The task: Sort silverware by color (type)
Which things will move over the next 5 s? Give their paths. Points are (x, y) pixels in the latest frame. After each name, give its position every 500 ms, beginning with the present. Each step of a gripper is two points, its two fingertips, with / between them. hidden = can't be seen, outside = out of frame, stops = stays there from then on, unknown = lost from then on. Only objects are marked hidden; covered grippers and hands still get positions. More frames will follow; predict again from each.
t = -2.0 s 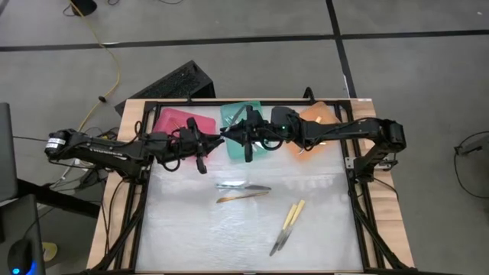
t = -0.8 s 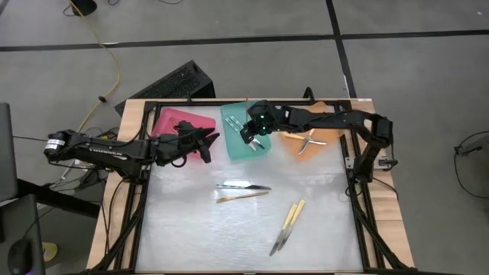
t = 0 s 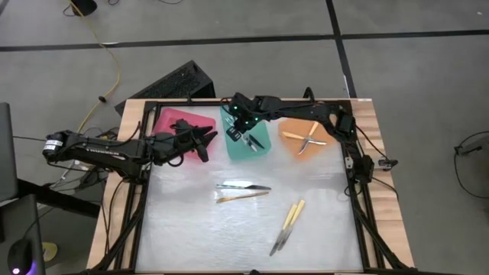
robot's left gripper: (213, 127)/(217, 131) (213, 128)/(217, 132) (213, 128)/(217, 132) (213, 128)/(217, 132) (213, 129)/(216, 133) (213, 129)/(216, 133) (213, 130)/(217, 134) (207, 126)/(210, 130) stops

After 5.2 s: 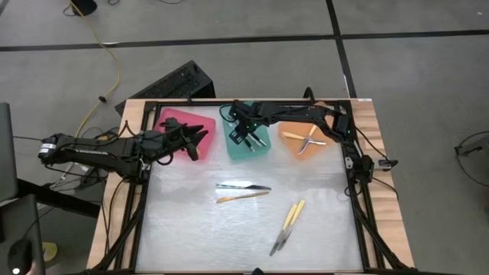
cream-handled knife: (291, 225) (291, 225) (291, 225) (291, 225) (291, 225) (291, 225) (291, 225) (289, 220) (286, 215) (283, 213) (280, 212)
cream-handled knife: (283, 229) (283, 229) (283, 229) (283, 229) (283, 229) (283, 229) (283, 229) (278, 228) (270, 223) (265, 217) (263, 213)
robot's left gripper: (203, 126)/(207, 130) (204, 126)/(207, 130) (206, 130)/(209, 134) (210, 140)/(212, 145) (210, 142)/(212, 147) (209, 143)/(211, 148) (208, 142)/(210, 146) (207, 138)/(209, 142) stops
robot's right gripper: (239, 133)/(243, 129) (237, 122)/(242, 118) (255, 114)/(259, 109) (282, 158)/(284, 150) (305, 194)/(304, 185) (305, 214)/(302, 206) (303, 210)/(300, 203) (301, 211)/(297, 204) (299, 210)/(296, 204) stops

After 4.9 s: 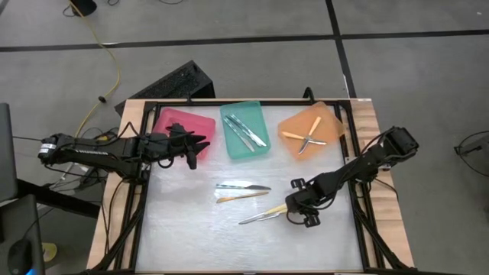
cream-handled knife: (281, 212) (277, 209) (273, 206) (267, 199) (259, 188) (262, 167) (277, 146) (291, 133) (302, 124) (310, 121) (313, 127)
cream-handled knife: (264, 214) (262, 209) (261, 204) stops
robot's right gripper: (296, 209)/(296, 206) (296, 209)/(295, 207) (293, 208)/(292, 205) (284, 198)/(283, 196) (276, 186)/(275, 184) (278, 170)/(278, 168) (295, 145)/(295, 142) (311, 132)/(311, 130) (320, 123)/(320, 120) (329, 119)/(329, 117) (331, 130)/(331, 127)

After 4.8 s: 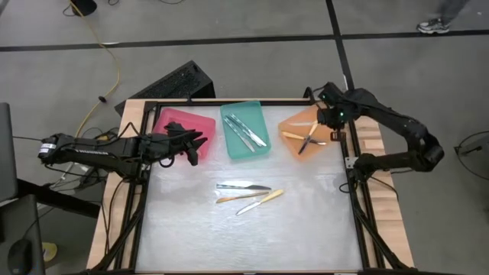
cream-handled knife: (314, 124) (312, 133) (311, 136) stops
robot's left gripper: (203, 133)/(206, 137) (201, 130)/(205, 134) (201, 130)/(205, 134) (201, 130)/(205, 134) (202, 131)/(206, 135) (205, 137)/(208, 141) (208, 144)/(210, 149) (208, 144)/(210, 149) (223, 159)/(225, 164) (234, 169)/(236, 174) (243, 197)/(244, 203)
robot's right gripper: (331, 125)/(331, 123) (328, 132)/(327, 130) (324, 134)/(324, 132) (324, 138)/(324, 134) (323, 136)/(324, 127) (303, 123)/(307, 114) (284, 131)/(286, 122) (265, 132)/(267, 122) (262, 145)/(262, 134) (262, 150)/(262, 139) (262, 156)/(263, 146)

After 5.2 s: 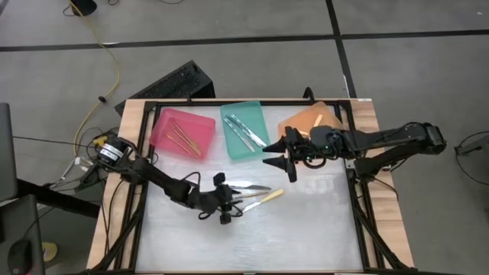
gold knife: (242, 197) (242, 197) (242, 197) (242, 197) (242, 197) (242, 195) (242, 193) (242, 192) (242, 192) (242, 188) (238, 175)
robot's left gripper: (242, 194)/(244, 200) (243, 188)/(244, 194) (241, 190)/(243, 196) (241, 190)/(242, 196) (242, 192)/(244, 198) (242, 192)/(243, 198) (239, 195)/(239, 196) (241, 193)/(241, 193) (242, 191)/(242, 191) (243, 192)/(243, 192) (243, 177)/(243, 177)

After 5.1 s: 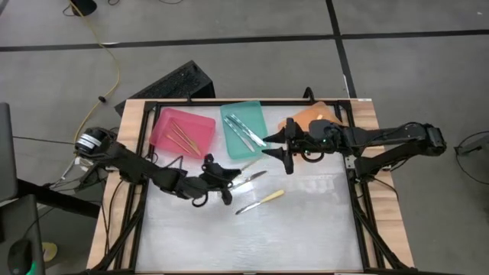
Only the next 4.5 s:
gold knife: (238, 172) (229, 150) (231, 142) (235, 138) (237, 137) (239, 137) (241, 135) (243, 133) (243, 132) (223, 132)
robot's left gripper: (241, 171)/(241, 171) (230, 151)/(230, 151) (231, 145)/(231, 145) (234, 138)/(234, 138) (235, 139)/(235, 139) (236, 140)/(236, 140) (236, 139)/(236, 139) (236, 146)/(238, 149) (233, 168)/(234, 172) (208, 159)/(208, 163)
robot's right gripper: (262, 150)/(263, 140) (260, 136)/(261, 126) (262, 134)/(262, 124) (251, 138)/(251, 128) (243, 138)/(242, 128) (234, 138)/(233, 132) (232, 136)/(232, 135) (235, 132)/(235, 132) (242, 124)/(242, 124) (218, 127)/(218, 127)

